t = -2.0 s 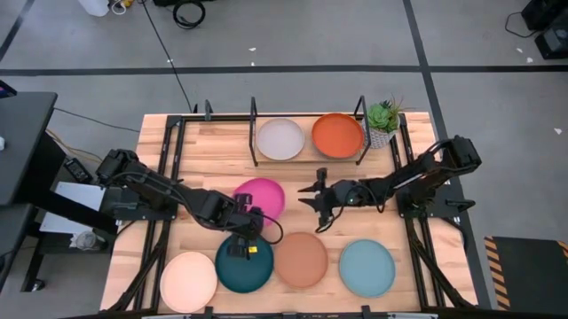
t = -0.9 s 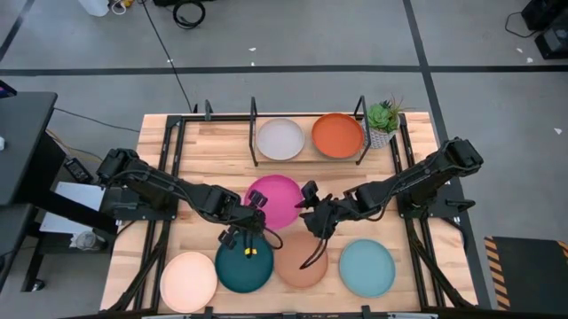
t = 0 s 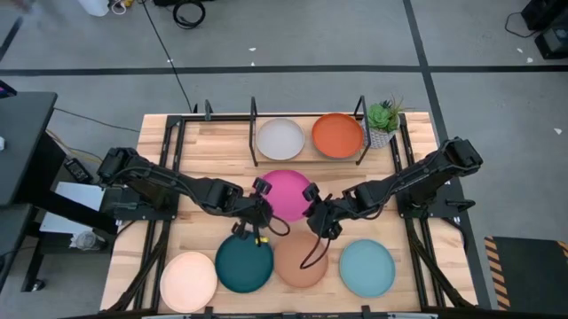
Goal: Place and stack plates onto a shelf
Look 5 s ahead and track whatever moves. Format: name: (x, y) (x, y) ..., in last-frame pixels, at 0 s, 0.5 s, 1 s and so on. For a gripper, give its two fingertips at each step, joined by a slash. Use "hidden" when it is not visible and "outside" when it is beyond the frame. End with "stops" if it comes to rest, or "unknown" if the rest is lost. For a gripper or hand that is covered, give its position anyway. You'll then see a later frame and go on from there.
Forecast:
pink plate: (285, 196) (298, 175) (321, 150) (336, 136) stops
dark teal plate: (244, 262) (244, 262) (244, 262) (244, 262) (244, 262) (244, 262) (246, 254) (248, 244) (258, 225) (268, 214) (271, 210)
robot's left gripper: (268, 208)/(266, 212) (260, 183)/(259, 192) (251, 191)/(251, 201) (243, 196)/(243, 206) (250, 206)/(250, 216) (248, 221)/(248, 230) (246, 227)/(246, 233) (242, 222)/(242, 222) (252, 196)/(252, 197) (260, 187)/(260, 187) (264, 187)/(264, 188)
robot's right gripper: (304, 213)/(303, 212) (312, 197)/(311, 196) (325, 168)/(325, 167) (332, 158)/(332, 156) (325, 165)/(326, 160) (310, 195)/(311, 189) (308, 198)/(309, 192) (308, 200)/(308, 194) (301, 213)/(299, 206) (296, 222)/(293, 214) (296, 219)/(294, 215)

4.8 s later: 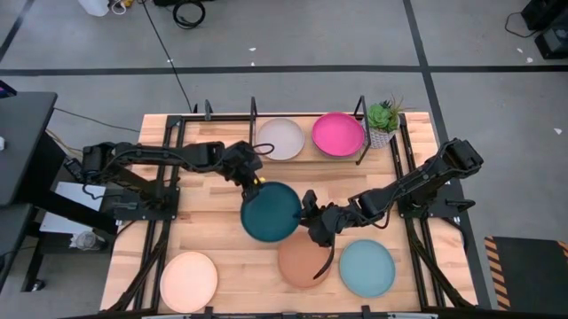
dark teal plate: (271, 212) (273, 207) (279, 196) (293, 173) (312, 148) (330, 135) (337, 134) (336, 136) stops
robot's left gripper: (263, 188)/(263, 188) (267, 184)/(268, 188) (270, 170)/(272, 179) (259, 153)/(261, 164) (255, 160)/(257, 172) (251, 163)/(254, 174) (249, 166)/(252, 177) (248, 178)/(250, 189) (249, 200)/(249, 211) (223, 241)/(222, 252) (209, 254)/(211, 266)
robot's right gripper: (296, 220)/(293, 215) (295, 220)/(294, 218) (297, 220)/(296, 218) (306, 193)/(306, 191) (317, 169)/(317, 167) (329, 157)/(329, 155) (328, 157)/(329, 154) (319, 158)/(321, 150) (312, 190)/(312, 180) (315, 200)/(315, 191) (309, 196)/(308, 187)

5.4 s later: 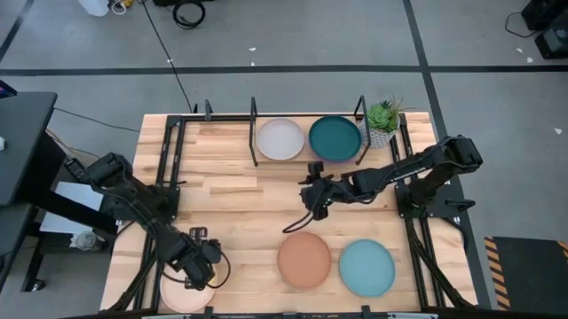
cream plate: (188, 282) (187, 283) (207, 275) (235, 245) (254, 224) (264, 216) (271, 209) (275, 201) (279, 193) (284, 166) (281, 150)
robot's left gripper: (205, 256)/(204, 268) (203, 257)/(202, 263) (207, 249)/(207, 249) (226, 215)/(226, 216) (247, 197)/(247, 197) (255, 193)/(255, 194) (259, 193)/(260, 193) (269, 185)/(270, 188) (267, 167)/(269, 177) (256, 181)/(257, 193) (244, 183)/(246, 193)
robot's right gripper: (300, 193)/(299, 184) (298, 190)/(297, 181) (296, 194)/(295, 184) (297, 212)/(294, 203) (295, 215)/(291, 208) (293, 221)/(289, 214) (293, 216)/(289, 210) (292, 213)/(290, 211) (296, 206)/(294, 203) (297, 180)/(296, 177) (293, 160)/(292, 157)

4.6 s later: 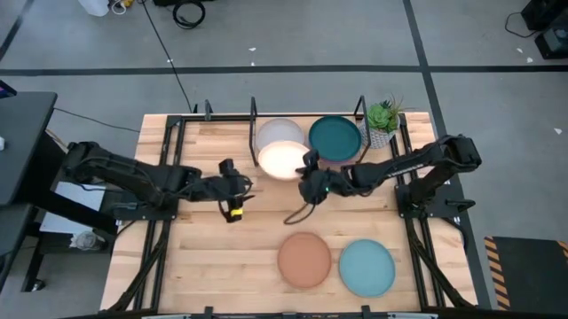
cream plate: (285, 159) (280, 148) (278, 136) stops
terracotta plate: (304, 260) (304, 260) (304, 260) (304, 260) (304, 260) (304, 260) (304, 260) (304, 260) (304, 260) (303, 257) (296, 242)
robot's left gripper: (253, 184)/(255, 195) (242, 182)/(244, 192) (240, 185)/(242, 196) (237, 188)/(238, 200) (236, 189)/(238, 200) (238, 192)/(240, 203) (243, 198)/(245, 208) (267, 227)/(263, 237) (278, 249)/(273, 256) (281, 257)/(275, 262) (276, 258)/(273, 259)
robot's right gripper: (297, 174)/(296, 171) (293, 158)/(292, 155) (286, 149)/(286, 146) (289, 152)/(288, 147) (296, 173)/(295, 165) (299, 209)/(296, 200) (312, 227)/(311, 219) (319, 226)/(318, 218) (329, 214)/(329, 207) (327, 216)/(327, 209) (325, 217)/(325, 209)

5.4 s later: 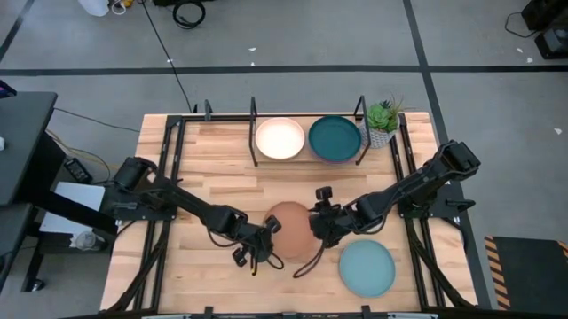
terracotta plate: (290, 229) (281, 217) (284, 213) (288, 210) (290, 207) (293, 207) (296, 200) (296, 185) (288, 155) (281, 137) (280, 135)
robot's left gripper: (272, 249)/(271, 249) (266, 238)/(266, 238) (273, 236)/(272, 237) (275, 230)/(275, 231) (279, 230)/(279, 231) (280, 229)/(280, 230) (279, 220)/(275, 230) (261, 238)/(259, 247) (248, 233)/(248, 241) (246, 228)/(246, 237) (247, 227)/(247, 235)
robot's right gripper: (311, 219)/(310, 211) (306, 225)/(304, 218) (310, 227)/(307, 220) (314, 224)/(311, 218) (314, 224)/(311, 218) (314, 223)/(313, 220) (314, 223)/(313, 221) (310, 206)/(309, 205) (301, 176)/(300, 174) (292, 157)/(292, 156) (288, 155)/(288, 153)

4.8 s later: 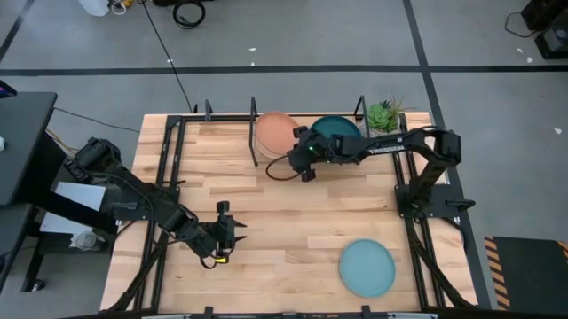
light blue plate: (367, 268) (367, 268) (367, 268) (367, 268) (367, 268) (367, 268) (367, 268) (362, 260) (335, 220) (308, 181) (286, 150)
robot's left gripper: (247, 227)/(247, 236) (247, 227)/(247, 235) (247, 227)/(247, 236) (247, 221)/(248, 229) (254, 201)/(255, 209) (268, 203)/(266, 211) (270, 194)/(269, 202) (270, 195)/(269, 203) (265, 211)/(263, 219) (253, 232)/(250, 241) (256, 229)/(254, 238)
robot's right gripper: (288, 155)/(288, 153) (289, 156)/(288, 154) (289, 159)/(288, 153) (291, 189)/(290, 183) (317, 218)/(316, 211) (335, 244)/(335, 238) (352, 245)/(352, 239) (356, 243)/(356, 240) (338, 225)/(338, 225) (305, 166)/(305, 166) (291, 122)/(291, 122)

